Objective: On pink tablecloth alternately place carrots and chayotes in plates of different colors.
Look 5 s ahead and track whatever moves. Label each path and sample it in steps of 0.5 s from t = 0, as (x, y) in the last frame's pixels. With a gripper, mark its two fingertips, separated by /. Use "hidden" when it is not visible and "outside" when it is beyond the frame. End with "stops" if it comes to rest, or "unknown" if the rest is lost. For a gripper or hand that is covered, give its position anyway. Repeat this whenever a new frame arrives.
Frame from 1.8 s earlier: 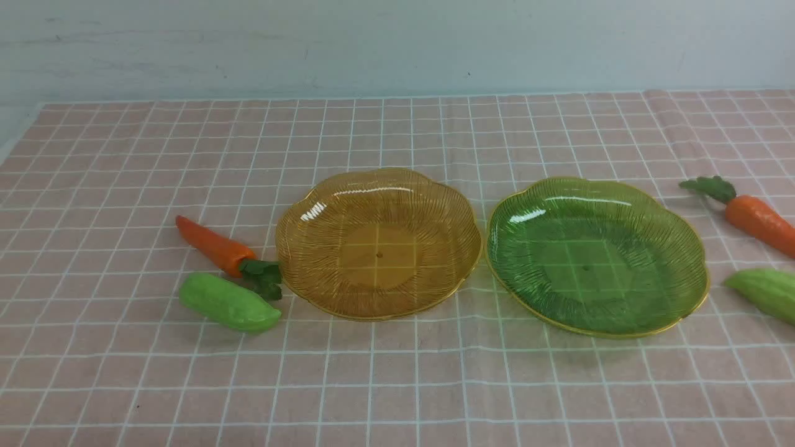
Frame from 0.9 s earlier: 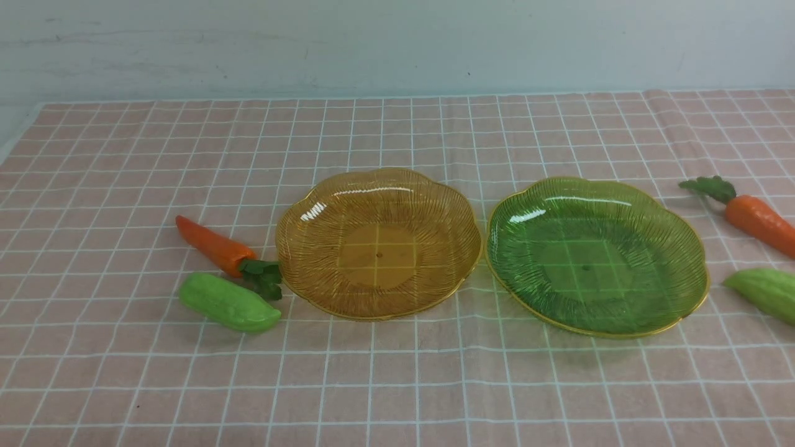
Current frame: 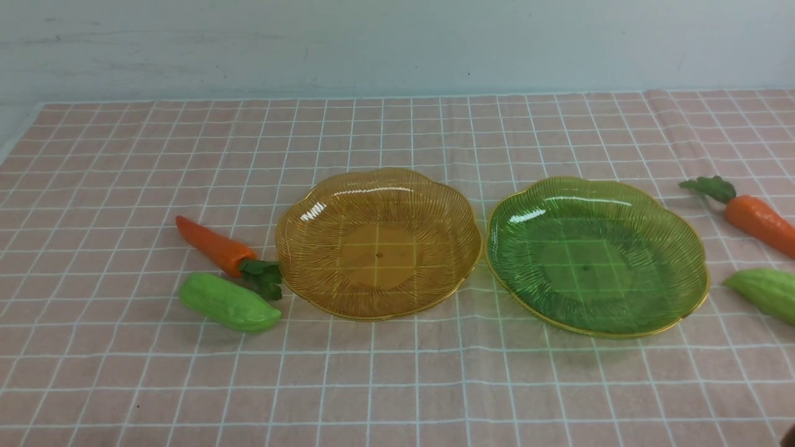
green chayote: (771, 294) (771, 294) (771, 294) (771, 294) (772, 290) (774, 283) (776, 276) (708, 207) (672, 206) (709, 235) (729, 236)
green glass plate: (598, 256) (598, 256) (598, 256) (598, 256) (598, 256) (598, 256) (598, 256) (598, 256) (612, 254) (664, 256) (693, 258)
robot's right gripper: outside outside outside outside outside outside (790, 326)/outside (745, 226)/(787, 219) (630, 257)/(683, 246) (759, 245)/outside (724, 238)/(784, 234)

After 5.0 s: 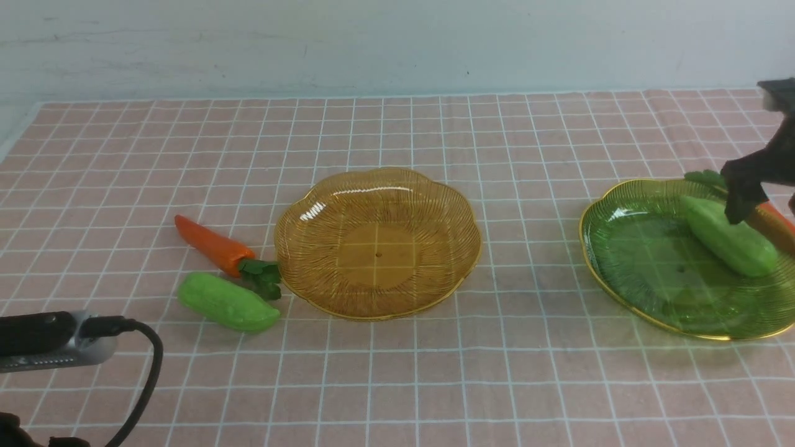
green chayote: (729, 236) (732, 233) (662, 233) (614, 236) (604, 241) stops
green glass plate: (693, 258) (693, 258) (630, 252) (591, 248) stops
orange carrot with leaves: (759, 216) (759, 216) (756, 218) (754, 219) (755, 218) (752, 217) (747, 217) (748, 218) (736, 175) (603, 135) (414, 197)
robot's left gripper: outside outside outside outside outside outside outside outside outside outside (83, 385)/(120, 375)
robot's right gripper: (724, 238)/(784, 234) outside (751, 271)/(751, 271) (753, 201)/(755, 201) (745, 252)/(792, 236) (769, 222)/(773, 221) (732, 125)/(733, 125) (741, 240)/(792, 222) (744, 220)/(769, 214) (529, 142)/(549, 148) (402, 207)/(443, 201)

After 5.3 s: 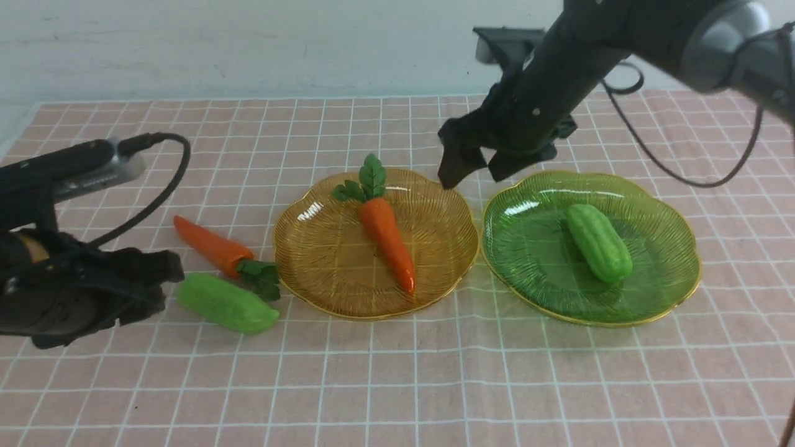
green chayote: (229, 303) (234, 285) (240, 267) (335, 241) (525, 219) (560, 251) stops
orange carrot with leaves: (227, 255) (227, 255) (227, 255) (227, 255) (227, 255) (227, 255) (227, 255) (226, 252) (219, 241) (237, 223) (333, 201)
robot's left gripper: (117, 314)/(157, 301) (203, 319)/(244, 277) (210, 328)/(235, 309) (331, 215)/(360, 204) (522, 218)/(554, 211) (479, 186)/(515, 172) (167, 119)/(173, 117) (175, 236)/(218, 209) (210, 254)/(233, 239) (231, 151)/(247, 145) (348, 193)/(376, 192)
robot's right gripper: (435, 194)/(481, 188) (536, 88)/(537, 88) (545, 115)/(545, 115) (549, 123)/(549, 122) (692, 142)/(692, 142) outside outside (759, 145)/(759, 145) (720, 161)/(720, 161) (720, 161)/(720, 161) (722, 153)/(723, 152)

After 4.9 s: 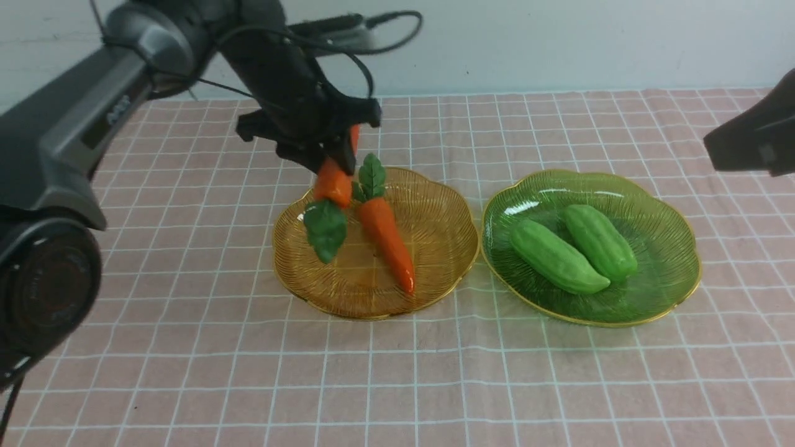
orange carrot with leaves: (333, 189) (332, 252) stops
robot's left gripper: (346, 182)/(368, 181) (346, 185)/(386, 184) (356, 150)/(375, 149) (345, 57)/(345, 57) (346, 22)/(346, 22) (320, 74)/(320, 74) (188, 92)/(188, 92) (12, 388)/(12, 388) (57, 398)/(57, 398) (90, 402)/(90, 402) outside
robot's right gripper: (719, 150)/(719, 150) outside outside outside outside outside outside stops

